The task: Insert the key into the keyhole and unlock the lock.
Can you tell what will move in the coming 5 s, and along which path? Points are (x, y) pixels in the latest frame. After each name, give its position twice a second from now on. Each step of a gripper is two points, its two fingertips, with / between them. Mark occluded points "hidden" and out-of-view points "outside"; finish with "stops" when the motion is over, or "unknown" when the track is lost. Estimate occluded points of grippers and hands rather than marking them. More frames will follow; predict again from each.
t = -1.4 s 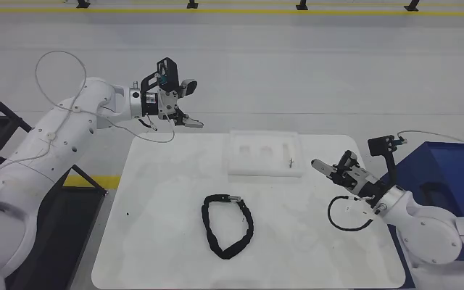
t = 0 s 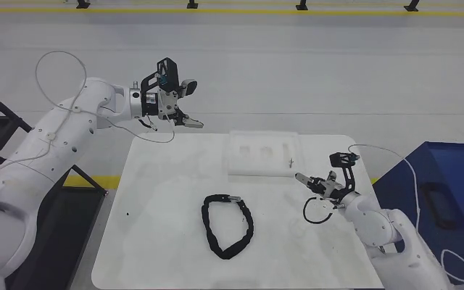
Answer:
small metal key: (291, 162) (291, 162) (291, 162) (291, 162) (291, 162) (291, 162) (291, 162) (291, 162) (289, 160) (283, 152) (278, 156)
robot's right gripper: (295, 175)/(326, 176) (275, 162)/(305, 160) (266, 165)/(296, 159) (266, 166)/(296, 160) (266, 168)/(295, 162) (268, 165)/(296, 159) (277, 163)/(295, 160) (284, 165)/(291, 164) (289, 163)/(289, 163) (284, 152)/(284, 151) (273, 157)/(273, 156)

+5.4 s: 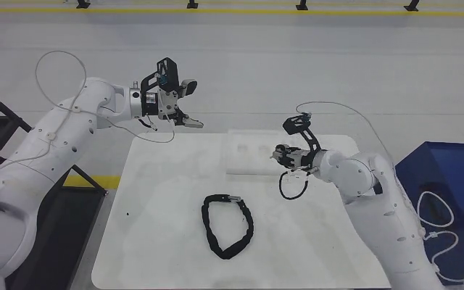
small metal key: (275, 156) (301, 146) (306, 144) stops
robot's left gripper: (196, 84)/(203, 128) (196, 84)/(203, 128) (197, 87)/(203, 132) (199, 133)/(202, 172) (216, 159)/(213, 200) (227, 176)/(220, 216) (227, 178)/(220, 218) (235, 185)/(224, 223) (235, 183)/(225, 219) (236, 198)/(234, 208) (244, 194)/(243, 198)
robot's right gripper: (273, 154)/(273, 154) (304, 141)/(304, 141) stops

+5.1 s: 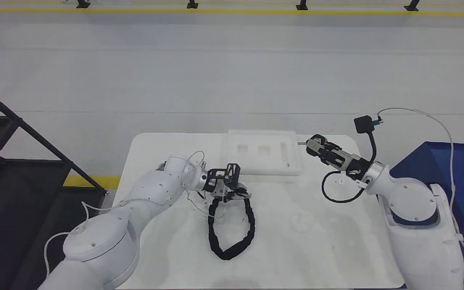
small metal key: (306, 144) (299, 155) (296, 173) (302, 176) (301, 175) (297, 179) (294, 183) (293, 184) (292, 185) (291, 188) (292, 194)
black chain lock: (231, 224) (243, 215) (252, 208) (262, 194) (260, 197) (267, 197) (272, 198) (272, 200) stops
robot's left gripper: (247, 192)/(246, 197) (262, 184)/(262, 190) (265, 184)/(264, 191) (269, 177)/(269, 183) (268, 175)/(268, 182) (277, 178)/(277, 185) (281, 178)/(282, 185) (282, 179)/(283, 186) (281, 179)/(282, 186) (281, 186)/(281, 193) (279, 186)/(279, 192)
robot's right gripper: (306, 141)/(306, 141) (299, 153)/(299, 153) (295, 171)/(296, 171) (302, 174)/(302, 173) (301, 173)/(301, 172) (296, 178)/(296, 178) (292, 181)/(292, 181) (293, 181)/(294, 180) (292, 180)/(292, 180) (291, 188)/(292, 187) (289, 193)/(289, 192)

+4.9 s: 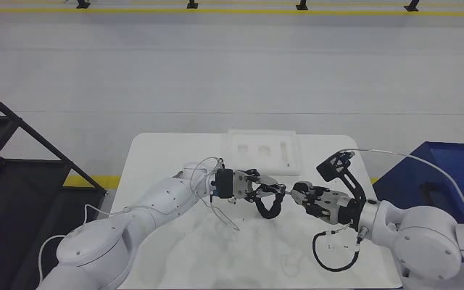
small metal key: (292, 194) (289, 194) (289, 192) (287, 192) (285, 190) (288, 185) (292, 180) (294, 177) (293, 180) (294, 182) (293, 186)
robot's left gripper: (279, 185)/(279, 191) (280, 186)/(280, 193) (280, 186)/(279, 192) (280, 187)/(280, 194) (281, 186)/(281, 193) (277, 173)/(277, 179) (277, 169)/(278, 175) (279, 174)/(279, 180) (283, 180)/(283, 186) (280, 178)/(280, 184) (281, 183)/(281, 188)
robot's right gripper: (290, 192)/(290, 192) (287, 192)/(288, 192) (288, 190)/(288, 190) (285, 191)/(286, 191) (282, 190)/(287, 187) (277, 201)/(302, 169) (278, 221)/(297, 175) (282, 213)/(305, 168) (277, 223)/(298, 175) (290, 215)/(308, 165) (292, 196)/(295, 174)

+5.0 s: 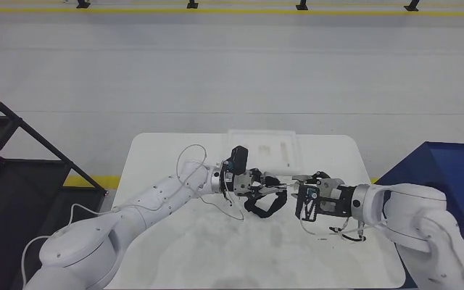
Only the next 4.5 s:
small metal key: (293, 186) (292, 186) (295, 187) (293, 189) (285, 211) (281, 225) (279, 236) (278, 240) stops
black chain lock: (265, 200) (265, 200) (270, 203) (275, 211) (271, 216) (269, 219) (267, 223) stops
robot's left gripper: (281, 183)/(281, 188) (281, 183)/(281, 188) (283, 186)/(283, 192) (283, 187)/(282, 192) (272, 205)/(271, 210) (269, 196)/(265, 228) (245, 140)/(244, 180) (233, 102)/(234, 146) (225, 89)/(228, 134) (225, 89)/(228, 134)
robot's right gripper: (292, 196)/(295, 174) (292, 190)/(294, 179) (292, 184)/(292, 183) (291, 185)/(293, 181) (288, 203)/(309, 160) (288, 196)/(310, 156) (283, 179)/(295, 137) (286, 154)/(295, 109) (290, 142)/(299, 97) (290, 142)/(299, 98)

